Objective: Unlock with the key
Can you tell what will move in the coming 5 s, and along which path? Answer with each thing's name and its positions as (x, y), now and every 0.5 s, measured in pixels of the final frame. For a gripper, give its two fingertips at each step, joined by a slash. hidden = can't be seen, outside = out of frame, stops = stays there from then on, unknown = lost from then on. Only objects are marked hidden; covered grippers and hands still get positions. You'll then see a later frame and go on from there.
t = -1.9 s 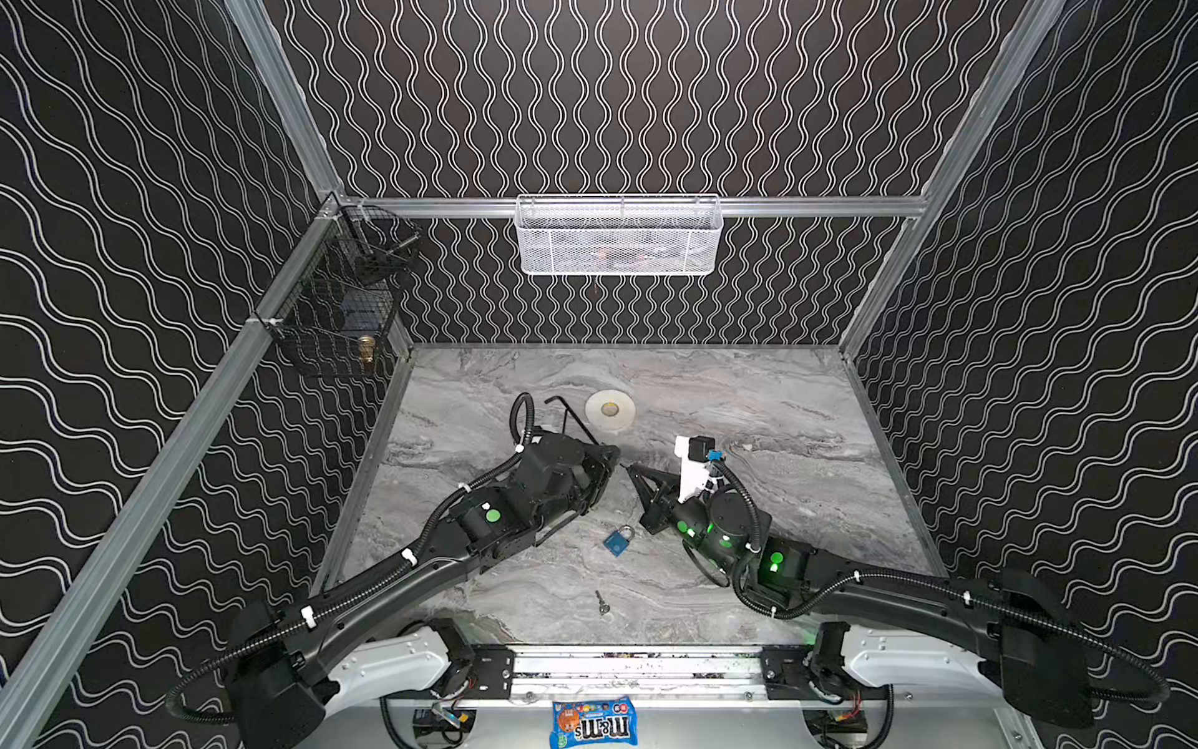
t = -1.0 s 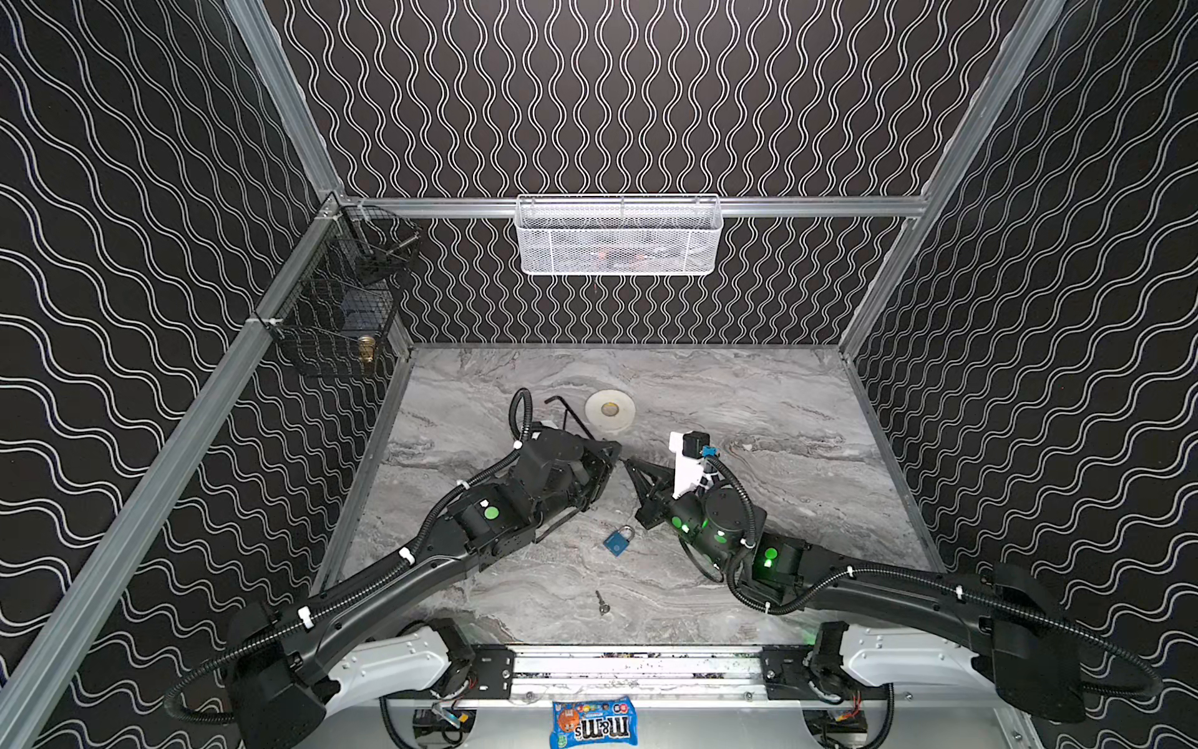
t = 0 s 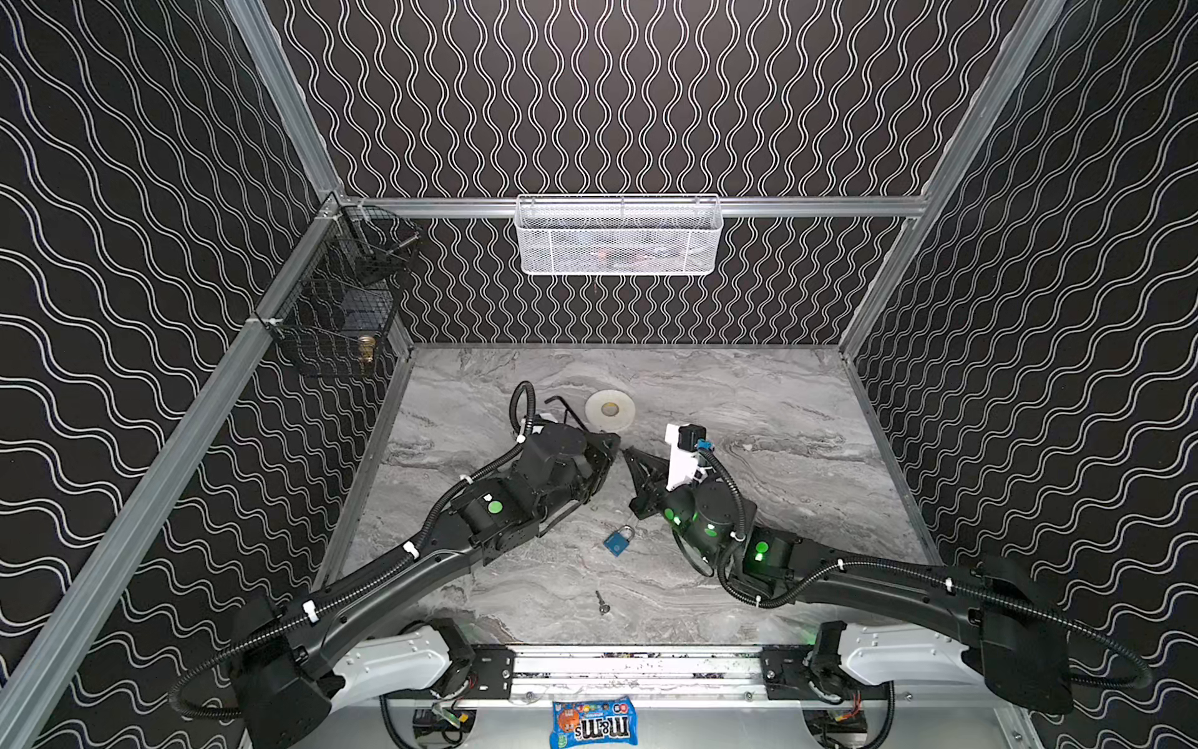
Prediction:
small blue padlock: hidden hidden hidden hidden hidden hidden hidden (620, 436) (665, 545) (668, 562) hidden
robot's left gripper: (614, 448)/(618, 439) (610, 446)/(615, 436) (612, 449)/(616, 439) (609, 457)/(614, 447) (604, 453)/(608, 443) (604, 446)/(608, 436) (616, 447)/(618, 437) (625, 447)/(628, 438) (619, 457)/(619, 457) (573, 473)/(582, 464) (571, 499)/(584, 495)
robot's right gripper: (628, 451)/(628, 451) (622, 449)/(622, 449) (621, 454)/(621, 454) (616, 460)/(616, 460) (610, 455)/(610, 455) (609, 447)/(609, 447) (620, 444)/(620, 444) (629, 442)/(629, 442) (647, 442)/(647, 442) (675, 476)/(691, 481) (666, 577)/(692, 572)

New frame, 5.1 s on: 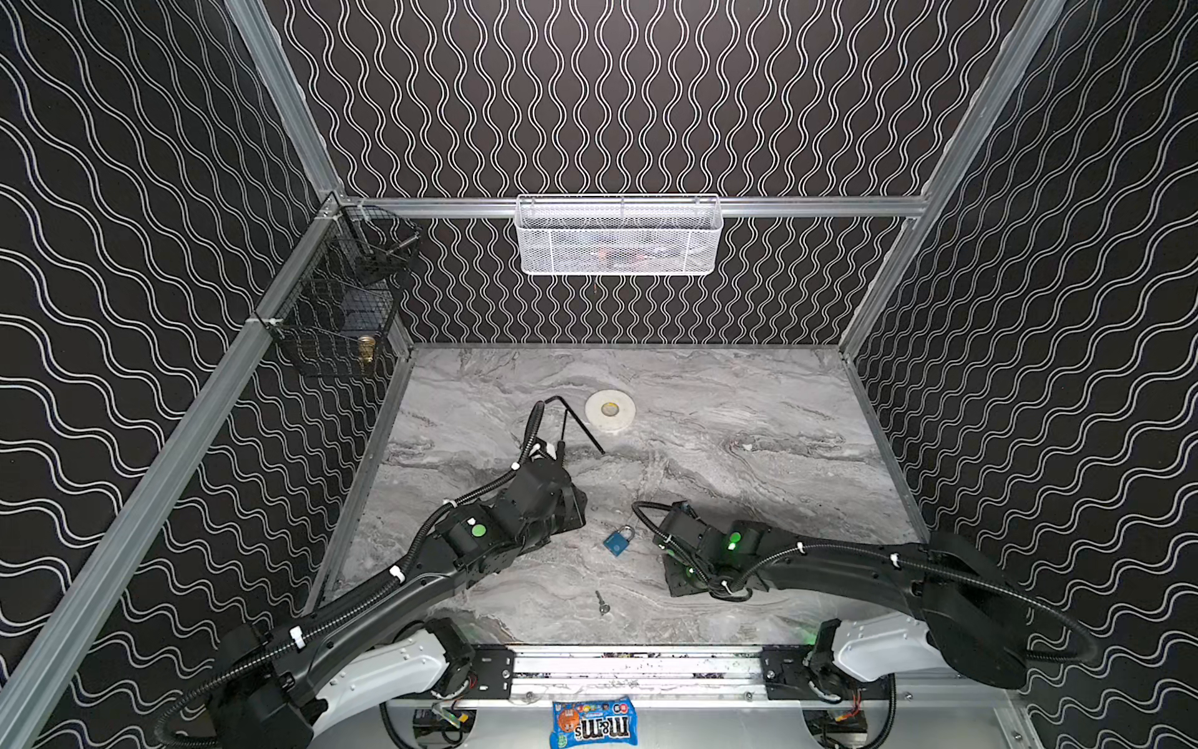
small blue padlock: hidden hidden (650, 504) (639, 491) (627, 476) (614, 461) (610, 459) (607, 460) (606, 461) hidden hidden
robot's left gripper: (571, 500)/(584, 496) (567, 503)/(580, 499) (568, 476)/(583, 474) (581, 467)/(600, 455) (587, 467)/(599, 455) (592, 456)/(600, 445) (594, 454)/(599, 447) (599, 456)/(601, 452) stops
robot's right gripper: (668, 578)/(690, 572) (672, 572)/(679, 569) (651, 523)/(654, 521) (624, 475)/(626, 472) (613, 460)/(616, 456) (615, 460)/(617, 456) (611, 460)/(612, 457) (609, 460)/(611, 456) (610, 459)/(611, 456) (612, 467)/(613, 463) (609, 474)/(610, 470)

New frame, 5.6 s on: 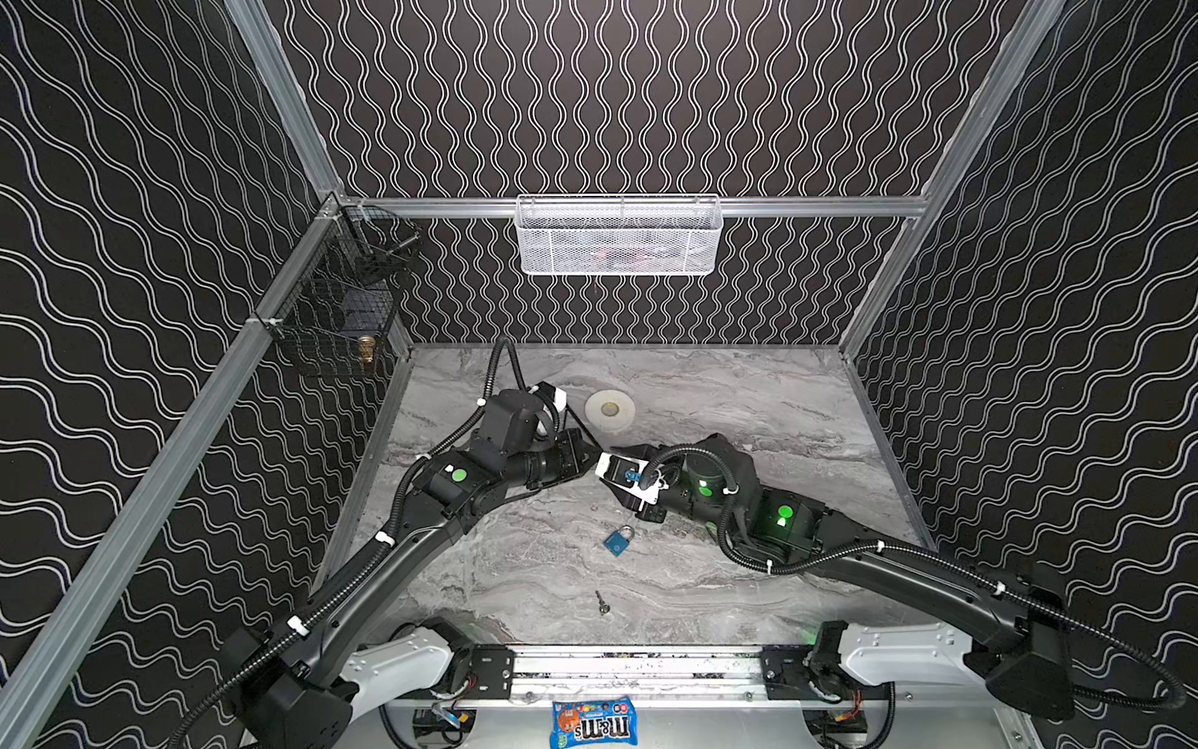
small blue padlock: hidden (614, 452) (623, 439) (627, 434) (627, 433) (629, 433) (633, 438) (635, 452) (619, 441) (615, 441) hidden
small silver key: hidden (629, 457) (638, 443) (642, 438) (642, 436) (642, 440) (644, 450) (645, 466) (633, 453) hidden hidden
robot's left gripper: (598, 453)/(599, 453) (602, 441)/(602, 441) (613, 431)/(614, 431) (614, 426)/(615, 426) (617, 425)/(617, 425) (625, 426)/(626, 426) (633, 419)/(634, 419) (632, 438)/(633, 438) (611, 421)/(611, 421) (608, 428)/(609, 427) (607, 431)/(608, 430)
robot's right gripper: (603, 477)/(612, 450) (655, 430)/(670, 421) (655, 425)/(652, 432) (641, 433)/(639, 436) (637, 436)/(636, 436) (640, 435)/(639, 435) (638, 446)/(637, 444) (644, 445)/(645, 440) (624, 467)/(639, 444) (620, 460)/(634, 439) (613, 449)/(621, 437)

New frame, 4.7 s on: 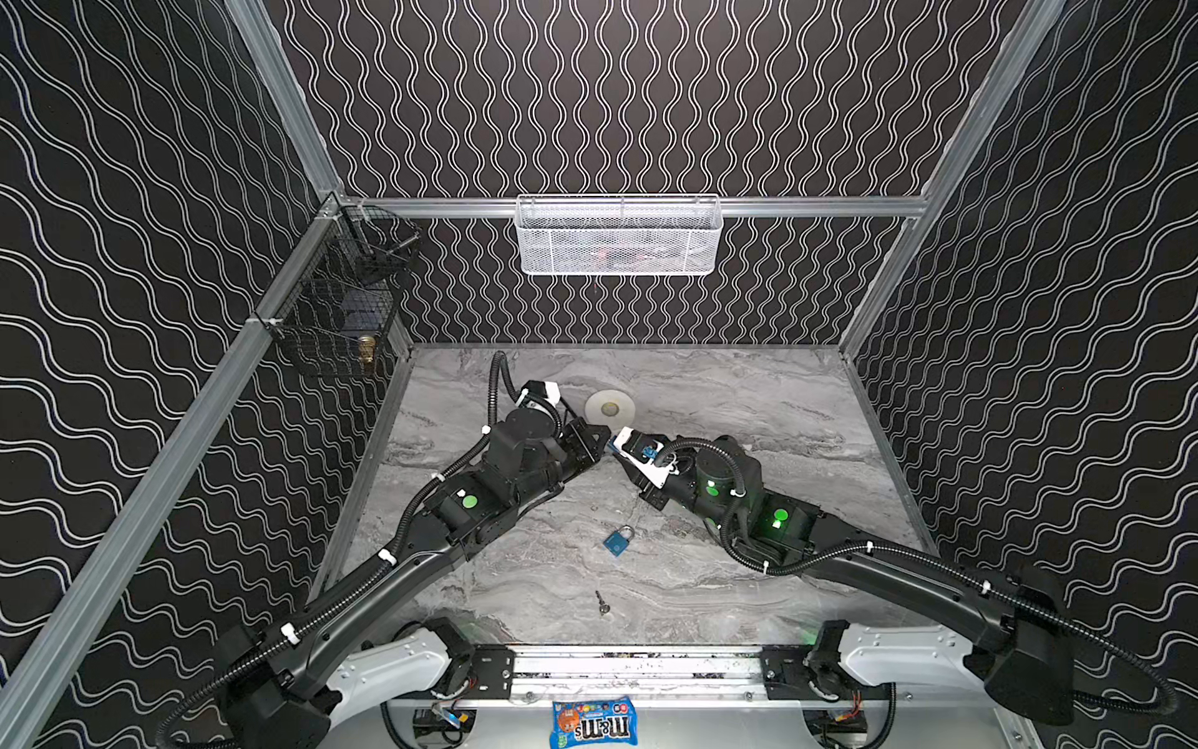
robot's left gripper: (607, 430)/(608, 430) (605, 430)/(606, 430) (608, 432)/(608, 431) (610, 429)/(611, 429) (597, 433)/(613, 422) (602, 449)/(615, 434) (596, 433)/(600, 425) (599, 434)/(602, 430) (598, 433)/(599, 432) (596, 424)/(597, 424) (604, 406)/(605, 406)
robot's right gripper: (616, 453)/(627, 435) (612, 445)/(616, 438) (615, 445)/(617, 441) (613, 445)/(615, 442) (610, 453)/(612, 449) (611, 448)/(614, 444) (607, 449)/(609, 445) (600, 452)/(602, 447) (599, 451)/(602, 445) (608, 444)/(634, 402) (648, 416)/(658, 423)

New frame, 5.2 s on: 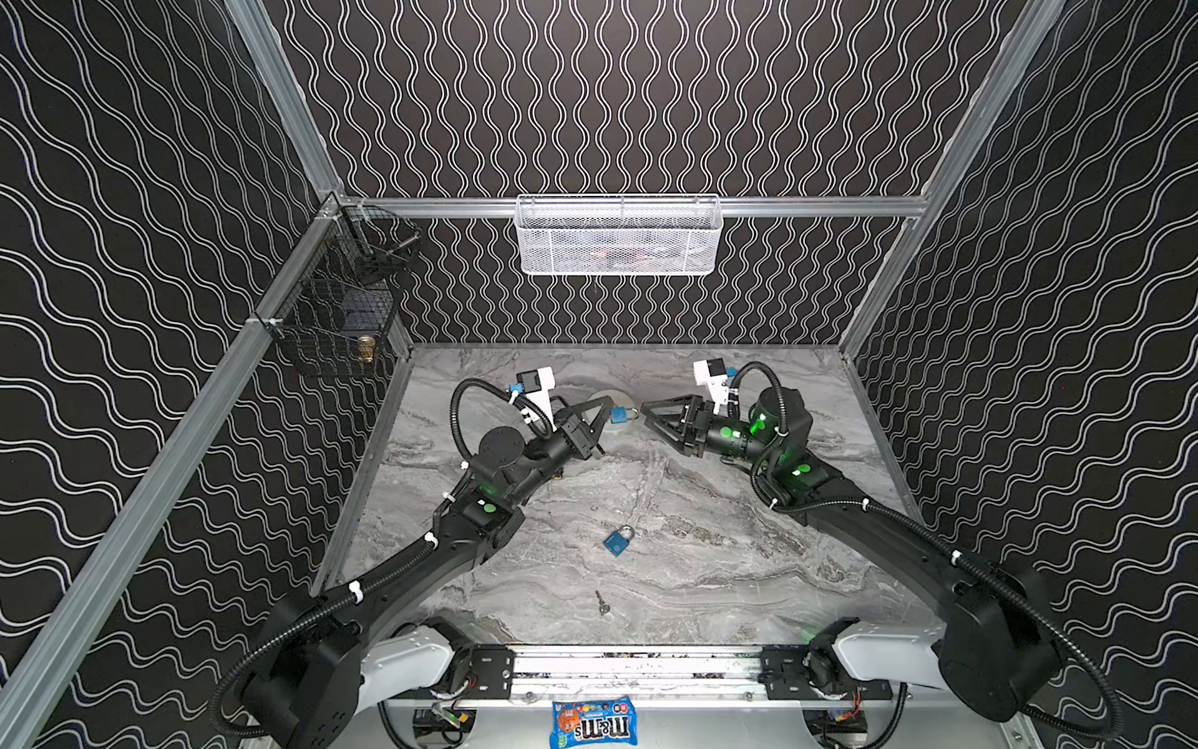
small blue padlock: (618, 414) (625, 414) (632, 414) (638, 415) (644, 416) stops
small silver key: (633, 414) (638, 416) hidden hidden (633, 423) (639, 422) (642, 428) (642, 423) (647, 427) (653, 431) (657, 434)
robot's left gripper: (609, 400)/(610, 400) (617, 399)/(618, 399) (623, 397)/(623, 397) (612, 402)/(625, 405) (624, 421)/(628, 422) (635, 422)/(635, 422) (635, 427)/(638, 429) (638, 426)/(639, 426) (645, 424)/(645, 424) (656, 422)/(656, 422) (630, 427)/(635, 431)

